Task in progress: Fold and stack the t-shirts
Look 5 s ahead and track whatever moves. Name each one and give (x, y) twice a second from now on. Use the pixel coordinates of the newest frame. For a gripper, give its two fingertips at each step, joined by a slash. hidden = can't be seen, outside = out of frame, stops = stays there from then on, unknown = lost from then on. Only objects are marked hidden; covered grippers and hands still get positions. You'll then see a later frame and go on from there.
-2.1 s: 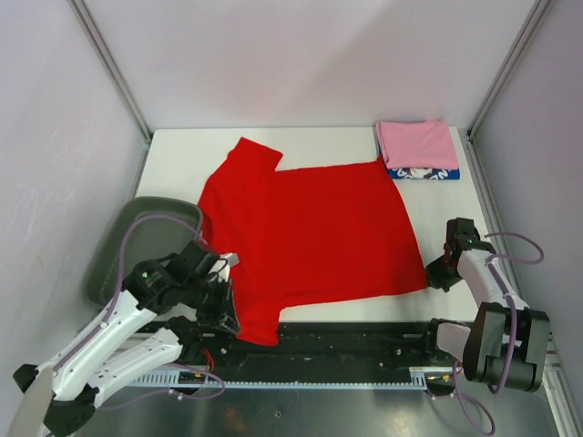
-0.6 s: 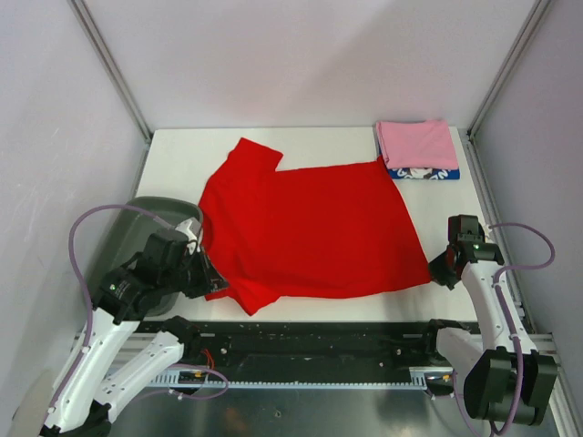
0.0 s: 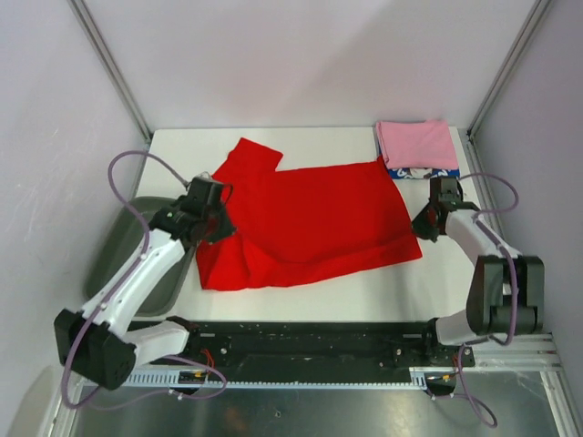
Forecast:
robot's left gripper: (231, 231)/(231, 231) (225, 209)/(225, 209) (223, 207)/(223, 207) (219, 207)/(219, 207) (214, 207)/(214, 207) (212, 213)/(212, 213) (211, 215)/(211, 215) (216, 215)/(216, 215) (219, 216)/(219, 216) (217, 220)/(222, 217) (198, 224)/(206, 219)
robot's right gripper: (415, 233)/(415, 233) (410, 225)/(410, 225) (416, 223)/(416, 223) (412, 220)/(412, 220) (410, 219)/(410, 219) (410, 220)/(410, 220) (407, 216)/(414, 222) (415, 223)/(424, 231) (410, 246)/(418, 254) (414, 248)/(414, 248) (417, 250)/(417, 250)

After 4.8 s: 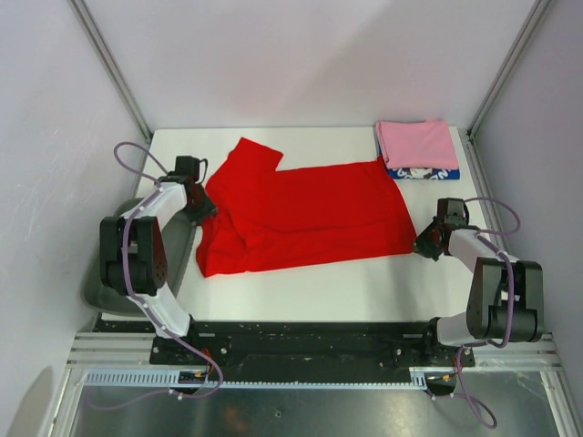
red t-shirt: (300, 214) (313, 221) (327, 227) stops
robot's left gripper: (204, 223)/(212, 218) (197, 223)/(206, 217) (219, 244)/(229, 238) (229, 268)/(239, 263) (235, 252)/(235, 252) (224, 249)/(232, 245) (221, 261)/(231, 256) (223, 266)/(229, 263) (216, 267)/(216, 267) (215, 255)/(224, 251) (234, 229)/(241, 226)
robot's right gripper: (415, 249)/(415, 249) (424, 256)/(424, 256) (445, 275)/(445, 275) (447, 277)/(447, 277) (447, 277)/(447, 277) (447, 276)/(448, 277) (433, 253)/(443, 263) (386, 253)/(397, 259) (372, 262)/(383, 266) (366, 265)/(378, 268) (300, 236)/(313, 231)

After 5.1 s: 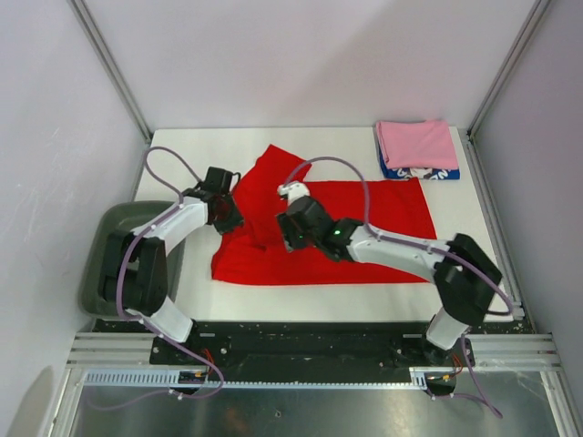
robot's left gripper: (234, 230)/(241, 226) (234, 229)/(240, 225) (239, 230)/(246, 226) (241, 226)/(248, 223) (244, 220)/(249, 217) (248, 213)/(248, 213) (247, 200)/(247, 200) (251, 194)/(251, 194) (249, 199)/(261, 194) (245, 231)/(260, 223) (228, 261)/(242, 251)
robot's right gripper: (284, 239)/(298, 232) (262, 248)/(273, 240) (276, 239)/(276, 239) (290, 227)/(290, 227) (293, 224)/(293, 224) (295, 221)/(295, 221) (299, 213)/(299, 213) (301, 206)/(301, 206) (307, 210)/(318, 207) (361, 225)/(377, 228) (404, 245)/(417, 254)

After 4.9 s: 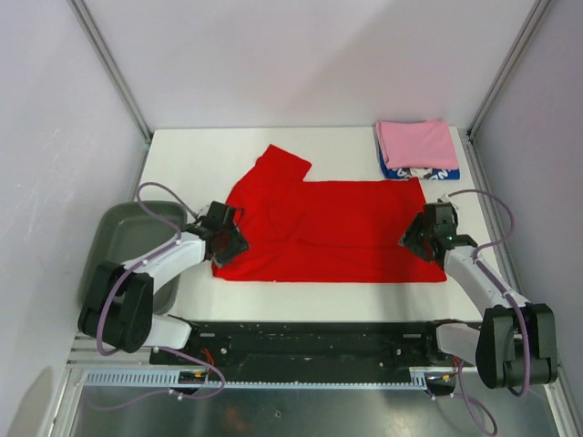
red t-shirt: (325, 227) (323, 229) (325, 233) (329, 238) (329, 238) (329, 238) (328, 241) (327, 247) stops
robot's left gripper: (231, 259)/(246, 249) (217, 267)/(229, 253) (204, 281)/(217, 265) (205, 280)/(214, 269) (209, 281)/(220, 271) (214, 274)/(214, 274) (208, 272)/(208, 272) (196, 279)/(206, 270) (250, 182)/(262, 179) (259, 163)/(271, 160) (267, 169)/(277, 167)
robot's right gripper: (400, 242)/(414, 250) (412, 250)/(422, 262) (423, 259)/(431, 273) (425, 266)/(433, 281) (425, 267)/(433, 281) (425, 267)/(433, 282) (426, 269)/(433, 284) (423, 279)/(433, 295) (419, 221)/(433, 235) (402, 213)/(416, 225) (396, 212)/(411, 223)

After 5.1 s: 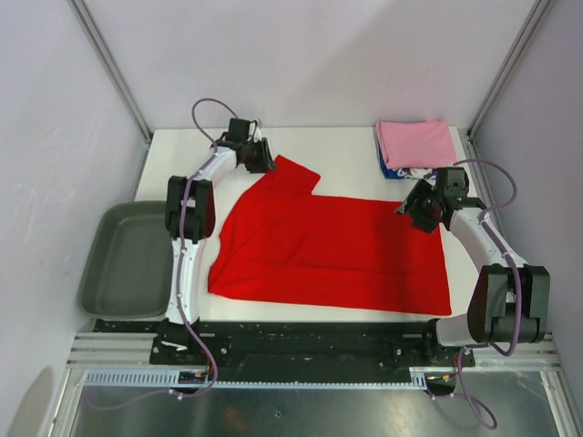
red t-shirt: (327, 249) (325, 246) (322, 242) (321, 239) (321, 239) (321, 239) (321, 239) (321, 240) (323, 244) (324, 255) (324, 257)
robot's left gripper: (270, 171)/(276, 169) (266, 171)/(266, 171) (254, 165)/(254, 165) (256, 163)/(256, 163) (258, 164)/(258, 164) (258, 164)/(258, 164) (259, 164)/(259, 164) (254, 152)/(254, 152) (245, 186)/(245, 186) (237, 225)/(237, 225) (235, 227)/(235, 227)
robot's right gripper: (396, 212)/(411, 223) (396, 198)/(411, 208) (408, 191)/(420, 199) (423, 189)/(428, 192) (424, 184)/(429, 187) (422, 190)/(426, 193) (425, 192)/(425, 192) (427, 190)/(427, 190) (433, 200)/(433, 200) (435, 230)/(435, 230) (439, 234)/(439, 234)

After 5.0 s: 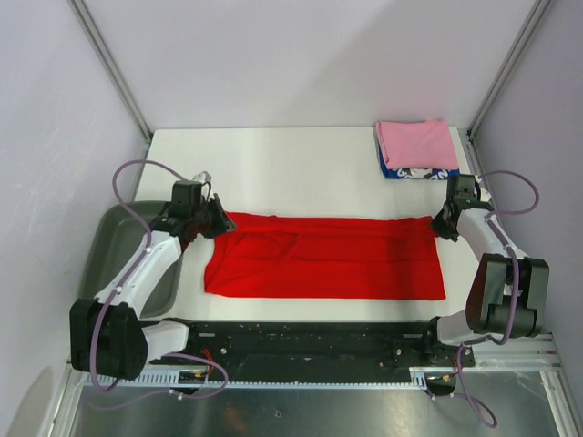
robot's left gripper: (235, 226)/(235, 226) (235, 237)/(235, 237) (236, 237)/(236, 237) (238, 251)/(238, 251) (239, 249)/(239, 249) (238, 253)/(238, 253) (240, 265)/(240, 265) (242, 280)/(242, 280) (242, 283)/(242, 283) (243, 256)/(249, 252) (248, 251)/(254, 248)
robot's right gripper: (440, 233)/(440, 233) (439, 244)/(439, 244) (442, 243)/(442, 243) (442, 251)/(442, 251) (443, 251)/(443, 251) (443, 253)/(443, 253) (434, 247)/(442, 254) (419, 249)/(426, 254) (403, 243)/(408, 246) (337, 240)/(343, 240) (314, 250)/(318, 249)

